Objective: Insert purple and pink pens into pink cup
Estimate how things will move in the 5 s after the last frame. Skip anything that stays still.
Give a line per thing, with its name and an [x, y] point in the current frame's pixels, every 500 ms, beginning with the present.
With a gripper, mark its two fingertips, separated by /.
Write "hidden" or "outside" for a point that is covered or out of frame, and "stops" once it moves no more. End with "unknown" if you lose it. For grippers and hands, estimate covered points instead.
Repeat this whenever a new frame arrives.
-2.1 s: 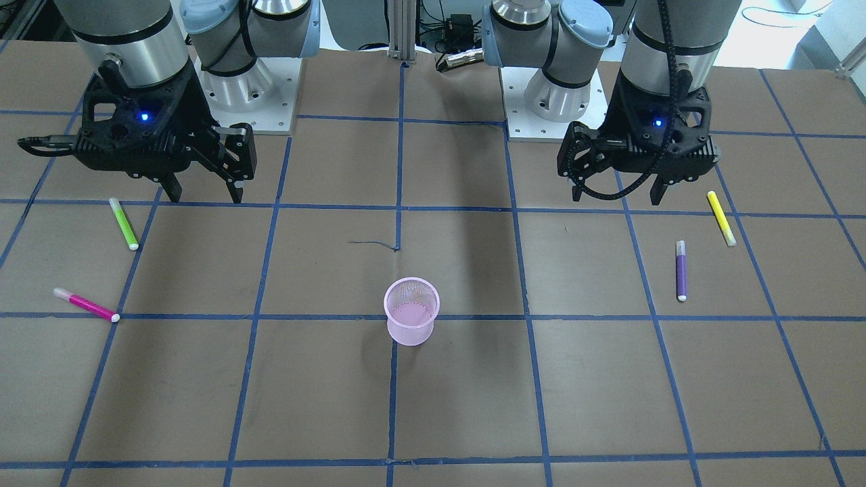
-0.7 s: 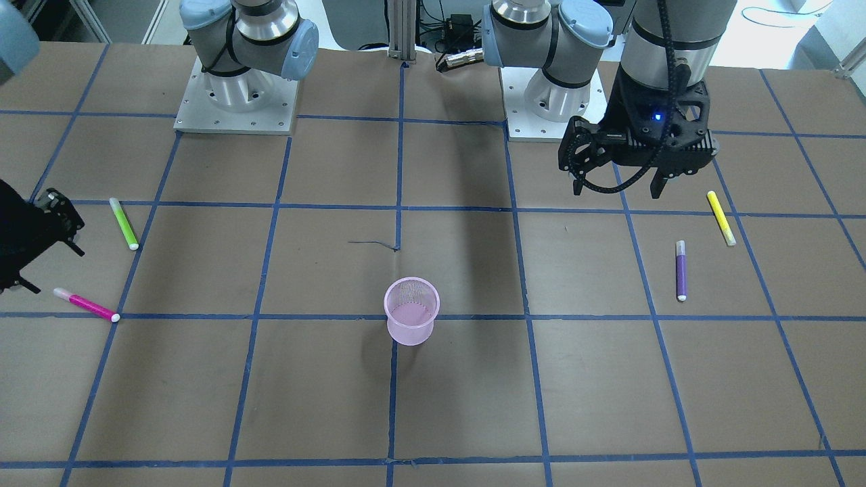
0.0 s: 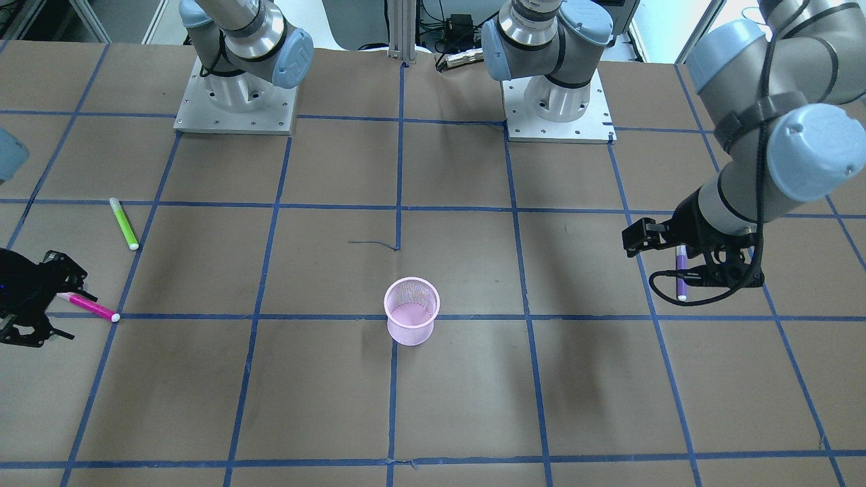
pink pen: [87, 304] [87, 304] [87, 304] [87, 304] [109, 294] [142, 279] [176, 264] [277, 265] [385, 268] [421, 270] [426, 272]
robot's left gripper: [682, 252]/[628, 251] [708, 266]/[661, 257] [722, 291]/[676, 278] [713, 298]/[668, 285] [704, 297]/[667, 287] [695, 294]/[665, 286] [690, 293]/[669, 287] [685, 291]/[677, 289] [693, 292]/[685, 290] [701, 294]/[692, 292] [694, 300]/[685, 297]
robot's right gripper: [93, 299]/[71, 334] [108, 298]/[88, 328] [114, 300]/[95, 327] [112, 306]/[101, 322] [105, 309]/[99, 318] [116, 304]/[110, 313] [214, 260]/[207, 270] [369, 227]/[365, 239] [438, 263]/[436, 275] [443, 246]/[442, 256] [445, 257]/[444, 267]

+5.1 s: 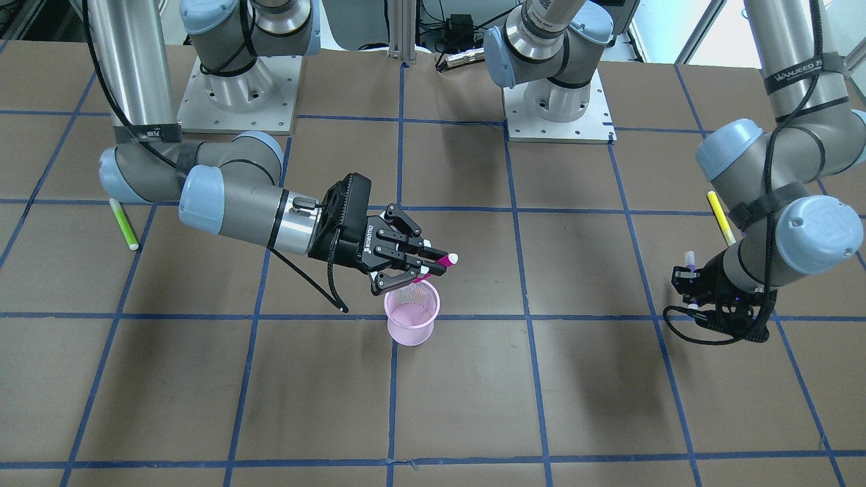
pink pen: [428, 272] [423, 285] [418, 298] [417, 303] [416, 308] [415, 311] stops
purple pen: [694, 281] [687, 284] [676, 287] [607, 282] [537, 278] [480, 274] [450, 272] [428, 275] [422, 286] [417, 297] [414, 306]
robot's left gripper: [693, 301]/[684, 298] [685, 303]/[675, 300] [680, 303]/[671, 301] [631, 316]/[622, 312] [528, 324]/[517, 319] [463, 299]/[452, 293] [423, 293]/[413, 287] [416, 301]/[406, 296] [415, 305]/[405, 301] [417, 308]/[407, 304] [442, 315]/[405, 300]
robot's right gripper: [446, 262]/[445, 273] [448, 276]/[447, 288] [437, 271]/[423, 324] [411, 267]/[372, 326] [330, 223]/[268, 268] [259, 177]/[183, 189] [236, 166]/[160, 160] [250, 170]/[180, 163] [250, 156]/[180, 150] [247, 165]/[176, 160] [245, 167]/[174, 161]

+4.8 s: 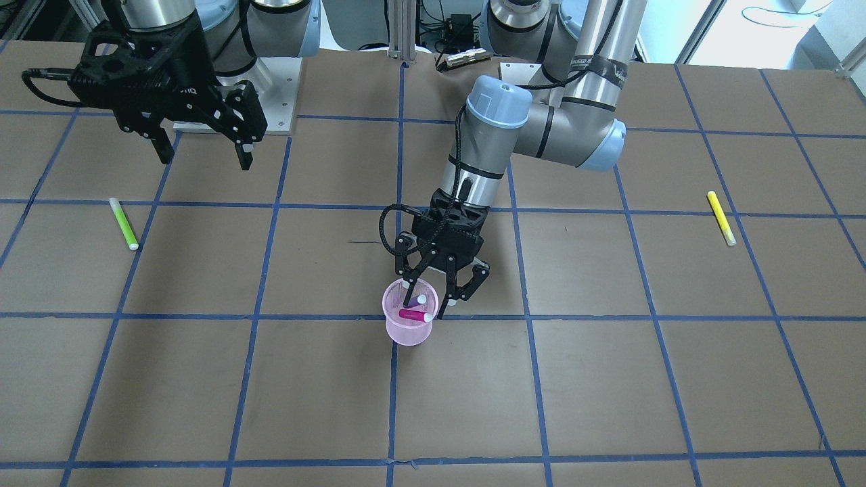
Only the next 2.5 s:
robot's left gripper: [433, 314]/[408, 304] [454, 312]/[401, 290] [486, 291]/[425, 272] [587, 211]/[519, 202] [645, 177]/[577, 174] [660, 180]/[590, 174]

